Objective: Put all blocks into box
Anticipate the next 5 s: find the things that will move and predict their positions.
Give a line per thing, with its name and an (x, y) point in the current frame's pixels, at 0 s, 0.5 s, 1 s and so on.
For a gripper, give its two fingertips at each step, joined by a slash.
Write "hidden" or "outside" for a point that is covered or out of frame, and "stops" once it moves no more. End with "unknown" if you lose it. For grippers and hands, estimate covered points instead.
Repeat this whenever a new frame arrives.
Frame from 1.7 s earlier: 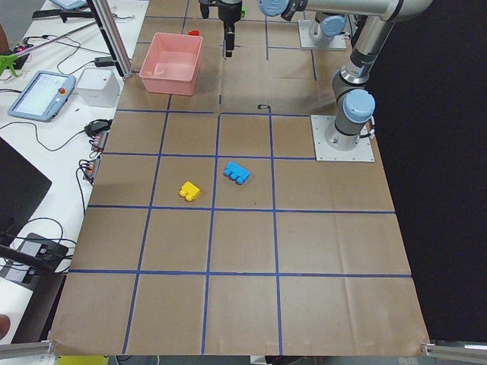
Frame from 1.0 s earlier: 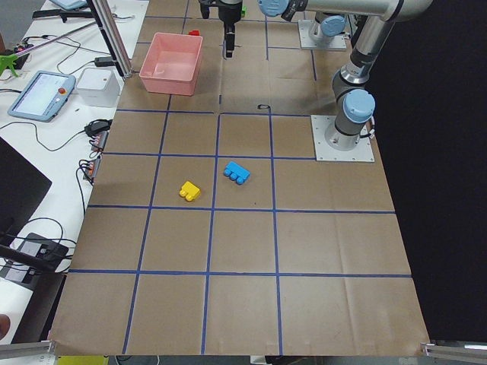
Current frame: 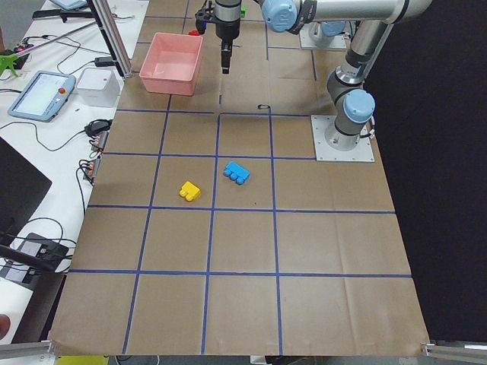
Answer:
blue block: (237, 173) (237, 173) (237, 173) (237, 173) (237, 173) (238, 172) (240, 172) (242, 171) (240, 174) (233, 172) (223, 165)
green block: (240, 11) (240, 11) (240, 11) (240, 11) (240, 11) (239, 9) (238, 5) hidden hidden hidden (173, 20)
robot's left gripper: (226, 71)/(228, 55) (230, 118)/(234, 98) (234, 141)/(245, 121) (225, 153)/(241, 138) (218, 170)/(234, 156) (219, 178)/(234, 164) (226, 178)/(240, 165) (229, 180)/(243, 166) (230, 179)/(241, 169) (231, 177)/(237, 172) (213, 167)/(219, 161)
robot's right gripper: outside outside outside outside (237, 10)/(242, 1) (240, 15)/(244, 7) (241, 15)/(244, 9) (237, 0)/outside outside (202, 5)/outside (178, 24)/(178, 17)

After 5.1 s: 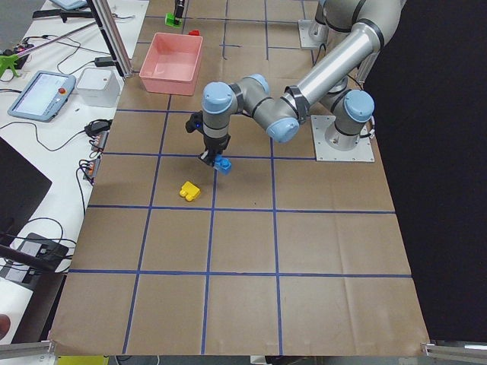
blue block: (221, 163) (202, 129) (183, 95) (169, 70) (171, 69) (172, 68) (175, 69) (182, 74) hidden hidden hidden
green block: (173, 20) hidden hidden hidden hidden hidden (164, 74) (164, 74) hidden hidden hidden
red block: (194, 34) hidden hidden hidden hidden hidden hidden hidden hidden (191, 17) (186, 22)
robot's left gripper: (209, 162)/(215, 156) (189, 137)/(193, 130) (169, 107)/(172, 101) (165, 73)/(166, 67) (169, 73)/(169, 68) (169, 76)/(169, 68) (166, 66)/(166, 52) (165, 63)/(165, 49) (161, 84)/(163, 68) (164, 125)/(172, 106) (171, 165)/(187, 146)
robot's right gripper: (174, 28)/(174, 21) (168, 38)/(168, 29) (179, 20)/(180, 8) (194, 11)/(197, 0) (191, 28)/(194, 19) (190, 40)/(192, 31) (191, 40)/(193, 31) (194, 40)/(195, 31) (194, 39)/(194, 35) (192, 30)/(193, 26) (188, 17)/(188, 13)

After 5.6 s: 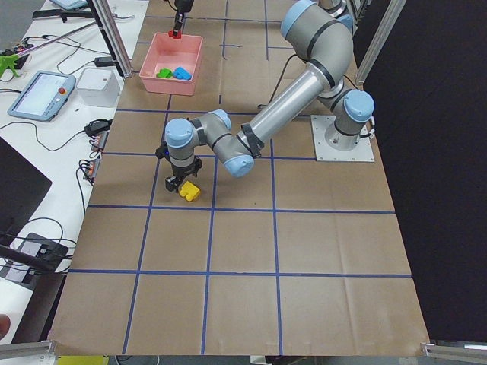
yellow block: (189, 191) (191, 192) (191, 192) (191, 192) (191, 193) (190, 194) (182, 177) (174, 129) (167, 89) (167, 77) (167, 66)
red block: (175, 34) (164, 57) (163, 57) (162, 58) (162, 58) (162, 58) (162, 58) hidden hidden hidden (162, 58)
robot's left gripper: (177, 190)/(194, 176) (183, 198)/(198, 183) (182, 200)/(196, 186) (182, 200)/(196, 186) (183, 197)/(193, 186) (183, 198)/(192, 188) (173, 185)/(183, 175) (163, 144)/(171, 132) (163, 90)/(165, 79) (167, 66)/(165, 56) (167, 73)/(164, 63)
robot's right gripper: (175, 37)/(176, 33) (174, 35)/(175, 26) (186, 19)/(188, 10) (212, 1)/outside outside outside stops

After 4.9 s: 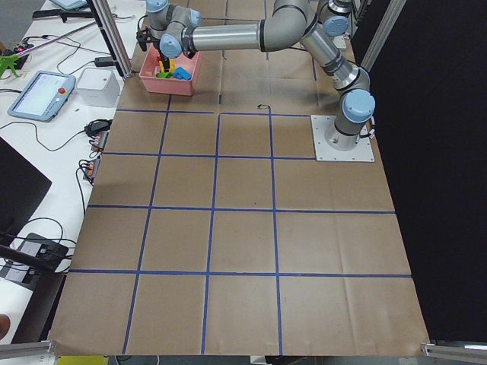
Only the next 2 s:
robot's left gripper: (167, 73)/(164, 63) (168, 66)/(163, 52) (178, 56)/(174, 41) (204, 66)/(204, 49) (221, 65)/(222, 49)

